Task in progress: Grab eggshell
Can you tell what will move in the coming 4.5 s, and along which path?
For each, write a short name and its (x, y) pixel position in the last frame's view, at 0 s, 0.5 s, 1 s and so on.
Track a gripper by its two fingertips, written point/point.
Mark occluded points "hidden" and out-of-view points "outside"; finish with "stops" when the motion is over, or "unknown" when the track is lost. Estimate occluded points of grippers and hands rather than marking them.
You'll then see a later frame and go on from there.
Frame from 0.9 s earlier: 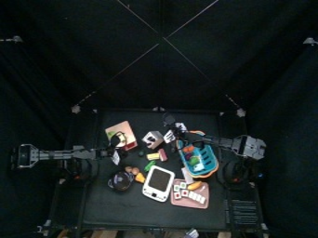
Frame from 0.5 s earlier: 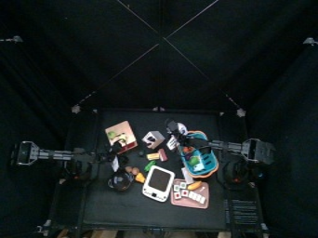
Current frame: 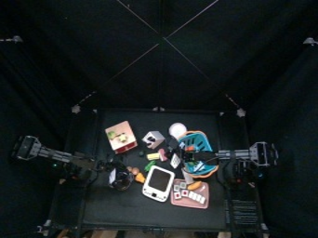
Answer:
black toy pot: (121, 181) (121, 181) (117, 181) (117, 181) (116, 181) (115, 181) (114, 181) stops
left gripper: (125, 176)/(126, 172) (119, 184)/(122, 174) (116, 187)/(117, 171) (115, 185)/(116, 169) (119, 183)/(119, 168) (124, 181)/(122, 166) (128, 179)/(125, 165) stops
right gripper: (166, 159)/(168, 155) (163, 171)/(164, 166) (159, 171)/(160, 166) stops

